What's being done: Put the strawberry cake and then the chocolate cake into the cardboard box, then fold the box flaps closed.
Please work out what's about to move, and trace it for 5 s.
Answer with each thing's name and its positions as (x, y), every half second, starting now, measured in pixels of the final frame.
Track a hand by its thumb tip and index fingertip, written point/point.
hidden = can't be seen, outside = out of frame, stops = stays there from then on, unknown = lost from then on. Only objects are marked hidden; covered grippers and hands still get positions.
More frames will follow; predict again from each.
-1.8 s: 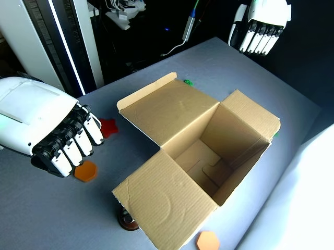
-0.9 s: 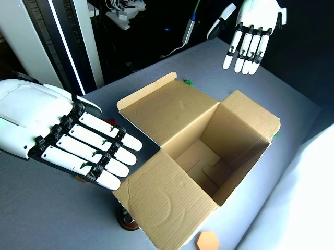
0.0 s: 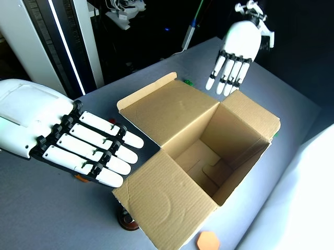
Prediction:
left robot hand: (95, 124)/(142, 144) (95, 124)/(142, 144) (95, 124)/(143, 144) (95, 124)/(143, 144) (95, 124)/(143, 144) (95, 124)/(143, 144) (95, 124)/(142, 144) (93, 126)/(141, 147) (87, 136)/(136, 158) (81, 146)/(130, 169) (77, 155)/(121, 190)
right robot hand: (220, 63)/(208, 89) (220, 83)/(214, 102) (223, 90)/(218, 108) (226, 97)/(222, 114) (229, 103)/(226, 118) (231, 103)/(229, 116) (233, 103)/(232, 114) (238, 101)/(238, 110) (252, 91)/(253, 101) (267, 80)/(268, 91) (271, 78)/(272, 90)

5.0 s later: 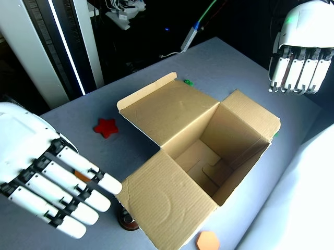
cream and red strawberry cake: (294, 71) (273, 92) (249, 111) hidden hidden (199, 160) stops
brown chocolate cake: (130, 217) (130, 217) (130, 217) (130, 217) (130, 217) (130, 217) (130, 217) (130, 217) hidden (102, 228) (135, 213)
left robot hand: (77, 155)/(121, 190) (75, 162)/(114, 206) (73, 170)/(110, 221) (78, 175)/(114, 226) (92, 180)/(125, 226) (110, 188)/(137, 227) (120, 191)/(144, 226) (122, 193)/(145, 227) (123, 199)/(137, 219) (99, 215)/(112, 227) (128, 191)/(149, 211)
right robot hand: (271, 78)/(272, 90) (251, 96)/(249, 108) (228, 110)/(223, 123) (209, 119)/(201, 141) (212, 110)/(211, 143) (228, 91)/(241, 135) (242, 74)/(266, 114) (225, 64)/(240, 98) (216, 62)/(233, 97) stops

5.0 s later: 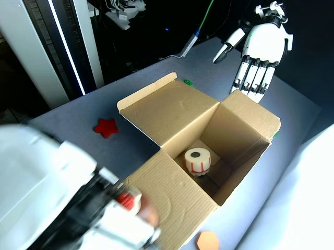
brown chocolate cake: (135, 213) (208, 190) hidden hidden hidden hidden (182, 171) (182, 171) (182, 171) hidden hidden
cardboard box: (201, 157) (201, 157) (201, 157) (201, 157) (201, 157) (200, 158) (199, 158) (198, 158) (198, 158) (201, 151) (203, 151)
left robot hand: (128, 191)/(149, 211) (201, 171)/(222, 167) (209, 148)/(232, 155) (210, 140)/(253, 148) (206, 135)/(269, 150) (168, 158)/(227, 201) (121, 194)/(150, 246) (113, 200)/(133, 246) (134, 165)/(160, 237) (153, 129)/(196, 176) (160, 126)/(199, 167)
right robot hand: (214, 63)/(231, 98) (213, 64)/(230, 98) (214, 64)/(231, 99) (215, 67)/(232, 99) (217, 68)/(236, 99) (220, 67)/(242, 102) (209, 74)/(224, 114) (203, 82)/(213, 123) (213, 81)/(229, 123) (228, 72)/(250, 110) (216, 67)/(232, 102)

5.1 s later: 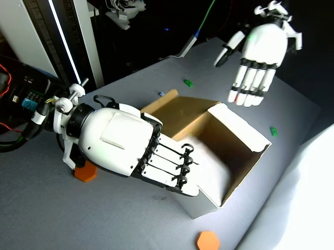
cardboard box: (204, 151) (201, 148) (201, 147) (201, 144) (208, 150) (212, 159) stops
left robot hand: (161, 126)/(199, 166) (156, 125)/(189, 176) (126, 141)/(154, 207) (104, 153)/(128, 229) (104, 153)/(127, 229) (106, 151)/(130, 225) (108, 150)/(133, 222) (108, 150)/(129, 218) (105, 154)/(113, 205) (100, 162)/(95, 189) (101, 155)/(99, 177)
right robot hand: (215, 66)/(230, 102) (186, 66)/(191, 95) (171, 66)/(181, 94) (164, 62)/(178, 90) (182, 59)/(198, 96) (200, 79)/(219, 125) (209, 88)/(230, 133) (209, 70)/(228, 110) (194, 52)/(207, 80) (186, 46)/(194, 56) (197, 43)/(203, 52)

